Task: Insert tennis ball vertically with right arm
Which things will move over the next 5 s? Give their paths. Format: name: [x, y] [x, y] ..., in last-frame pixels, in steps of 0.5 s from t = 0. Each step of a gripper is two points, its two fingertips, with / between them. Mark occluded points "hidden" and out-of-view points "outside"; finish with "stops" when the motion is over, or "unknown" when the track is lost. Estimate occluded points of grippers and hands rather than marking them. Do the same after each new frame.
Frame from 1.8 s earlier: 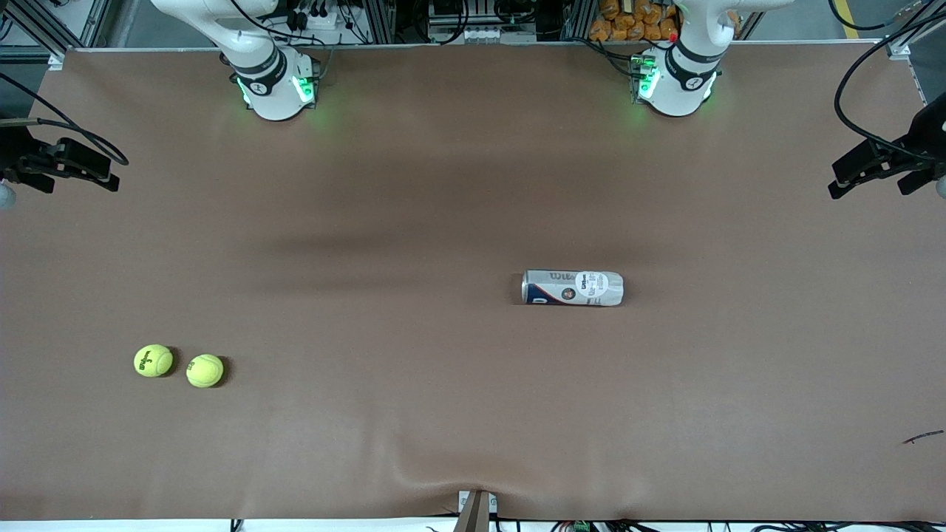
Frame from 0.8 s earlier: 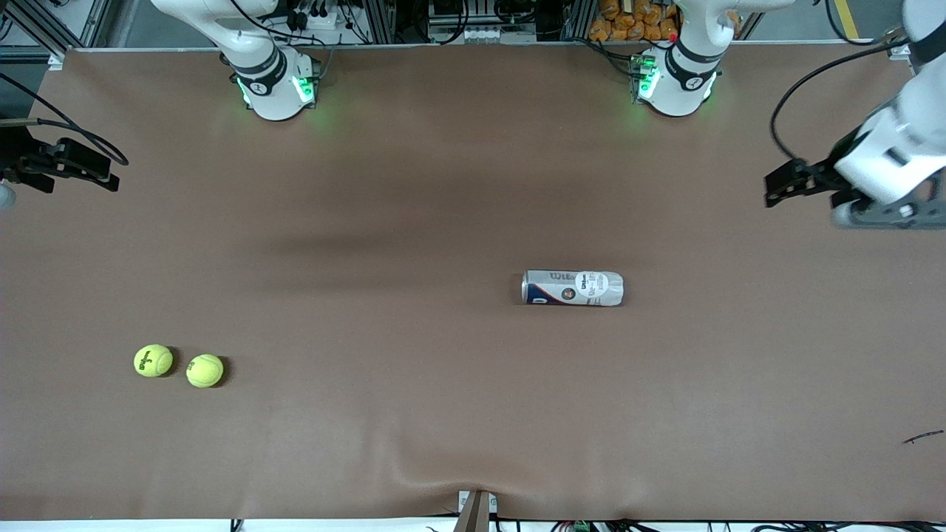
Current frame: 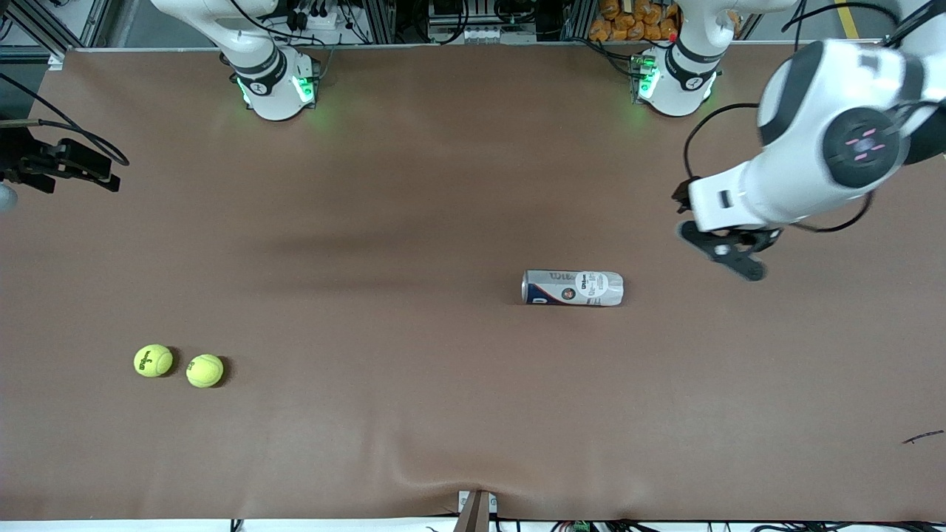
robot's left gripper: [679, 211]/[724, 241] [647, 234]/[669, 278] [625, 253]/[630, 298] [600, 258]/[602, 300] [579, 253]/[580, 293] [579, 264]/[579, 303] [573, 270]/[573, 307] [565, 270]/[564, 307] [565, 279]/[563, 306] [561, 281]/[560, 307] [558, 288]/[554, 317]
robot's right gripper: [56, 186]/[116, 185] [57, 186]/[117, 185] [57, 187]/[116, 185] [52, 192]/[111, 191] [45, 207]/[105, 207] [35, 213]/[96, 214] [24, 218]/[84, 220] [22, 230]/[82, 233] [26, 238]/[86, 241] [20, 237]/[80, 241] [47, 250]/[102, 255]

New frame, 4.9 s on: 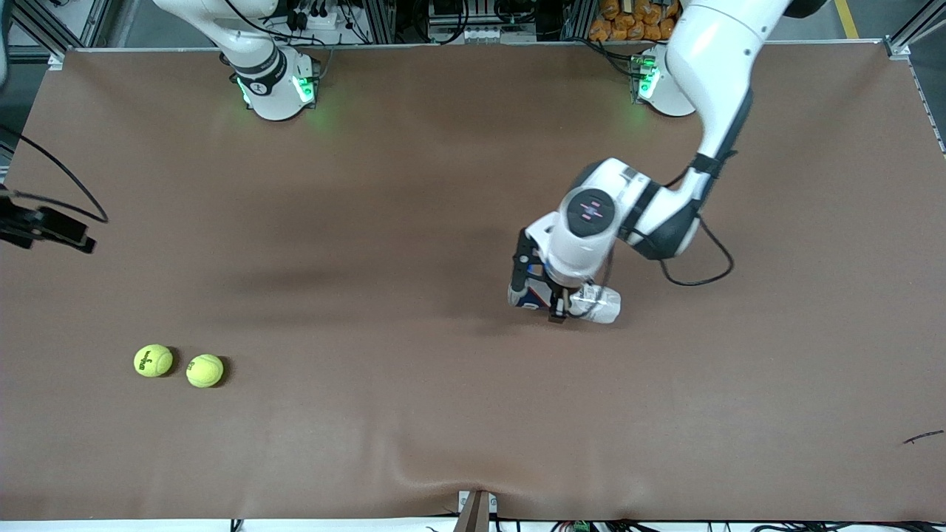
tennis ball can: [565, 297] [543, 301] [512, 297] [470, 287] [448, 277] [442, 271] stops
yellow tennis ball: [154, 361] [154, 361] [154, 361] [147, 361] [132, 371] [145, 364] [228, 302] [350, 250] [409, 243] [433, 251] [438, 256]
robot's left gripper: [555, 285]/[552, 313] [547, 292]/[542, 322] [507, 285]/[503, 317] [457, 278]/[455, 308] [423, 259]/[423, 289] [432, 261]/[433, 290] stops
robot's right gripper: [34, 242]/[90, 247] [82, 304]/[127, 309] [110, 355]/[151, 358] [126, 348]/[164, 353] [135, 356]/[161, 361] [132, 358]/[160, 363] [220, 285]/[249, 294] [355, 234]/[385, 247] [415, 230]/[440, 249] [434, 235]/[456, 254] [428, 230]/[459, 260]

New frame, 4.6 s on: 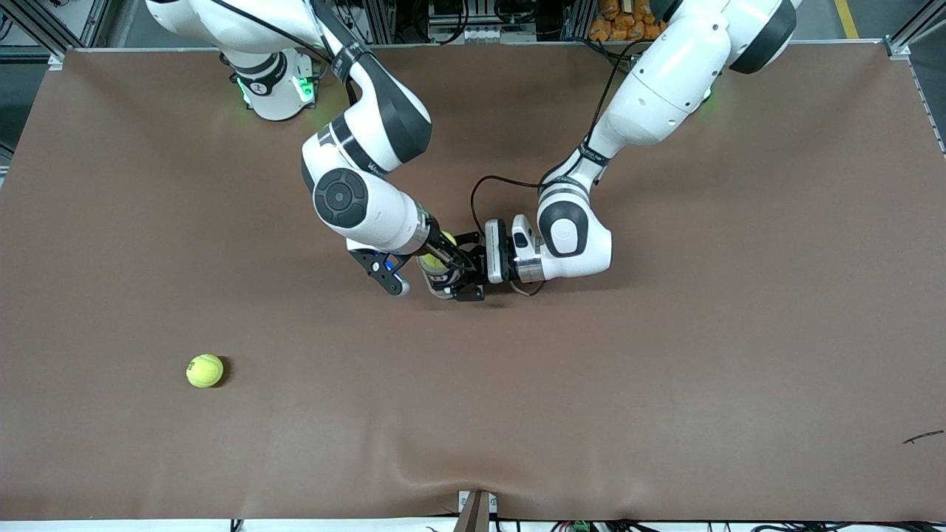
yellow tennis ball: [205, 371] [205, 371] [205, 371] [205, 371] [205, 371] [205, 371] [204, 369] [208, 365] [242, 358] [303, 321] [367, 281]
robot's right gripper: [435, 233]/[458, 254] [427, 231]/[458, 261] [300, 285]/[330, 318] [175, 347]/[206, 372] [180, 362]/[207, 389] [175, 353]/[198, 383] [187, 350]/[211, 379] [195, 355]/[211, 375] [234, 348]/[253, 369] [315, 304]/[337, 328] [424, 222]/[446, 247]

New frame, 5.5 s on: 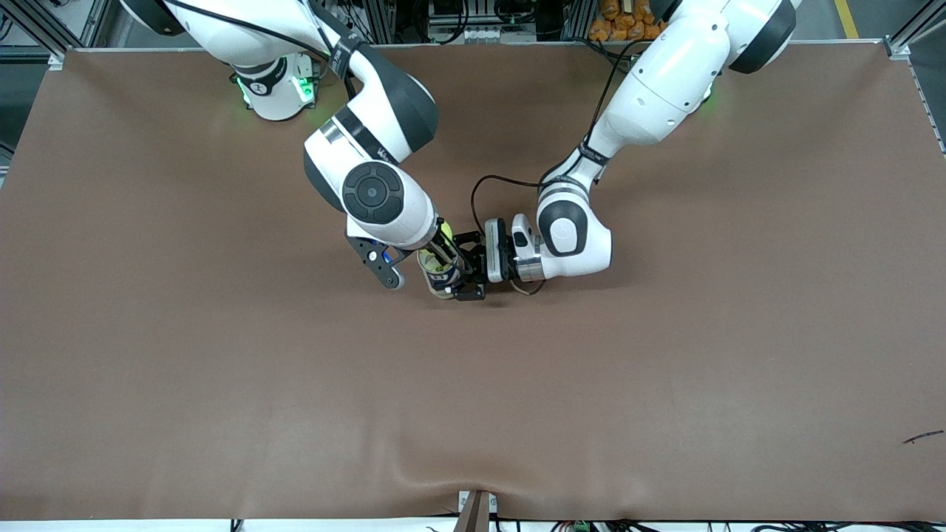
yellow tennis ball: [435, 238] [438, 246] [440, 253] [437, 256] stops
robot's left gripper: [432, 256]/[432, 288] [432, 256]/[433, 288] [434, 255]/[435, 289] [437, 254]/[438, 290] [437, 254]/[438, 290] [446, 256]/[448, 294] [464, 248]/[468, 286] [497, 254]/[501, 293] [540, 267]/[543, 308] [593, 268]/[598, 312] [663, 257]/[680, 302]
robot's right gripper: [424, 223]/[445, 248] [430, 234]/[451, 260] [423, 232]/[452, 267] [414, 211]/[444, 246] [412, 208]/[442, 243] [380, 225]/[416, 256] [280, 241]/[328, 257] [209, 248]/[262, 247] [137, 228]/[193, 221] [72, 197]/[130, 191] [32, 175]/[95, 173]

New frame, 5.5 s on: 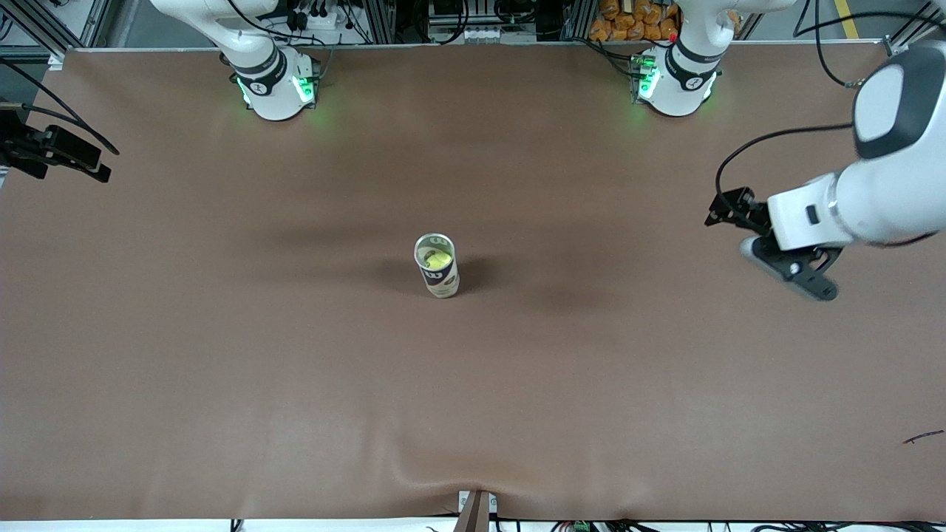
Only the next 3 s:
robot's left gripper: [707, 223]/[752, 253] [731, 195]/[789, 198] [781, 174]/[843, 170] [816, 167]/[877, 159] [825, 187]/[883, 177] [830, 190]/[889, 179] [837, 177]/[900, 172]

